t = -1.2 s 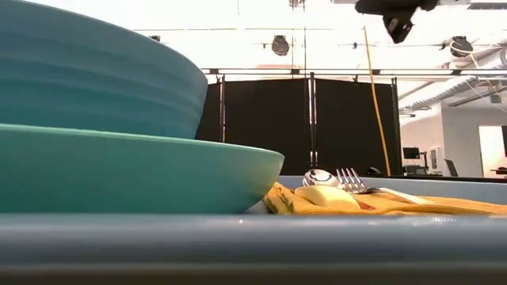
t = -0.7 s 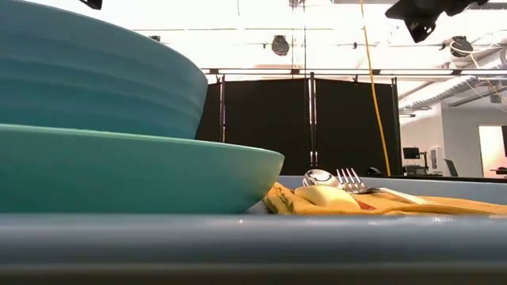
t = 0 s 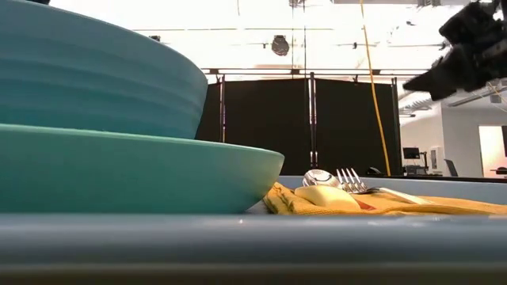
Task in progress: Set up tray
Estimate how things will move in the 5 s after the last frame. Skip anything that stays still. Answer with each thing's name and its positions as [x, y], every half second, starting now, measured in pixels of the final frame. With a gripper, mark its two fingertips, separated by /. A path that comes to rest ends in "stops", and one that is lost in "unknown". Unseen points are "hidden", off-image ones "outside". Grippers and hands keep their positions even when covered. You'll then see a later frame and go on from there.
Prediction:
left gripper: [109, 52]/[112, 55] [115, 79]/[117, 82] [116, 79]/[119, 81] stops
right gripper: [404, 85]/[403, 88] [398, 105]/[396, 106] [394, 95]/[393, 97] [391, 86]/[390, 88] [388, 78]/[387, 81] stops

